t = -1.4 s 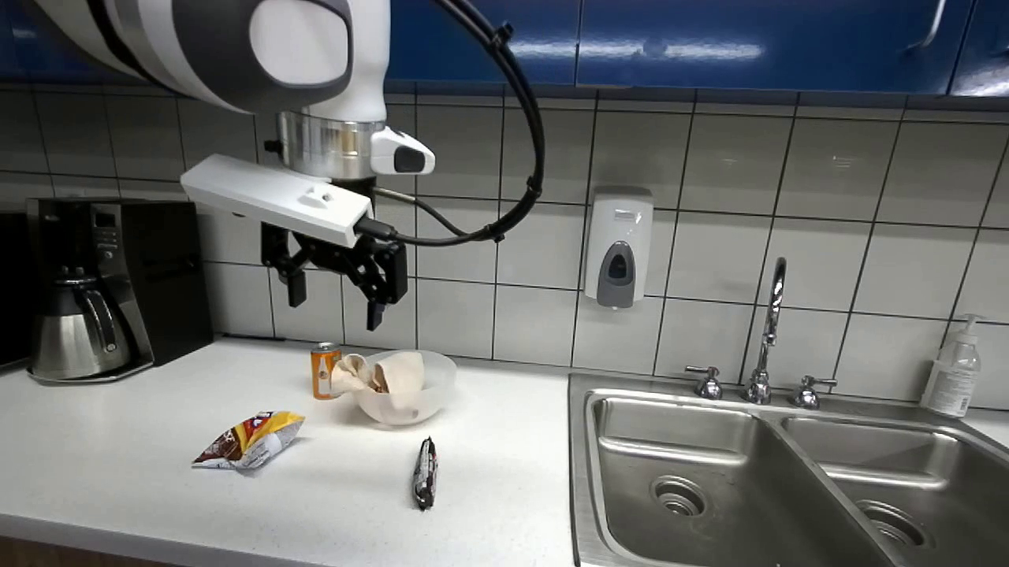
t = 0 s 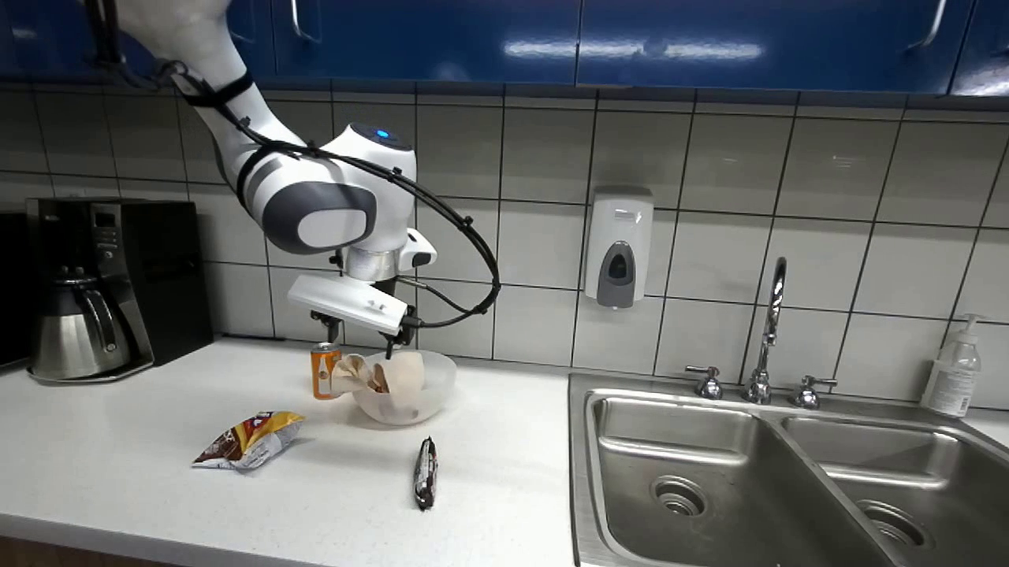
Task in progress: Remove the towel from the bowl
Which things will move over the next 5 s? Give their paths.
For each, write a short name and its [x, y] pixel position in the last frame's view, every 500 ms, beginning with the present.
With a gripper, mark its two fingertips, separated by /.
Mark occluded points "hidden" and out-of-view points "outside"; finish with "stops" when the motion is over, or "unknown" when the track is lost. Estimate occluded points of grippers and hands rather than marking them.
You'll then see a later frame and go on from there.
beige towel: [385, 386] [385, 386] [385, 386] [385, 386] [385, 387] [388, 390] [389, 390] [394, 384] [399, 367] [399, 353] [403, 336]
gripper: [388, 355]/[334, 342] [399, 366]/[348, 356] [409, 371]/[361, 365] [404, 378]/[357, 372] [404, 388]/[357, 384] [403, 396]/[369, 393] [392, 395]/[385, 395] [410, 379]/[406, 379] [418, 338]/[413, 338] [406, 322]/[401, 321] [408, 293]/[403, 293]

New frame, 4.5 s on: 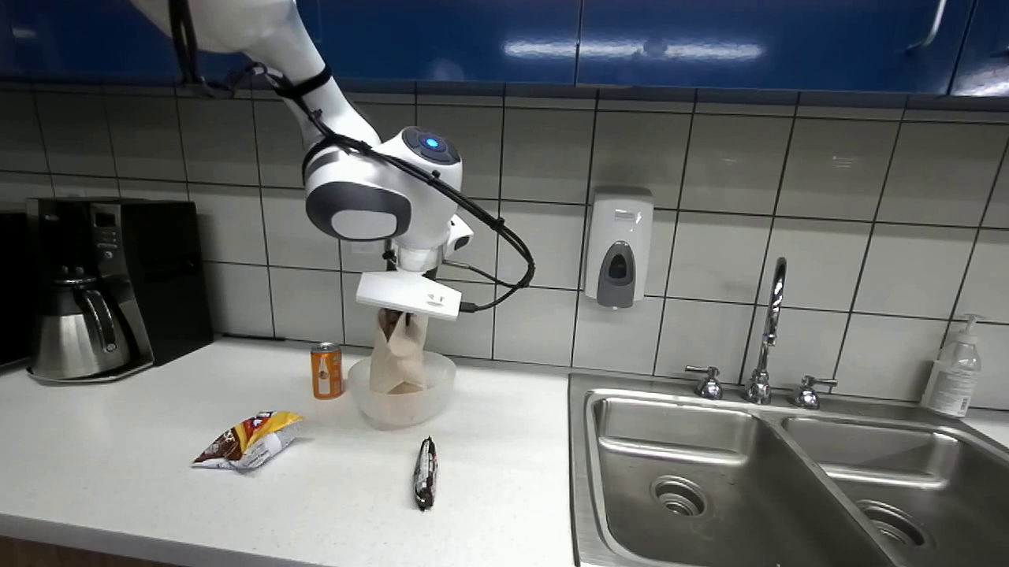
beige towel: [399, 354] [403, 337] [406, 335] [391, 344] [362, 374] [337, 422] [312, 471] [306, 493] [309, 496] [316, 493] [320, 493]
gripper: [406, 323]/[402, 322] [408, 295]/[403, 295] [413, 286]/[407, 286] [403, 297]/[397, 296] [364, 324]/[359, 323] [332, 377]/[326, 376] [337, 419]/[331, 418] [344, 474]/[338, 473] [369, 486]/[343, 482] [400, 452]/[338, 448] [395, 405]/[319, 400]

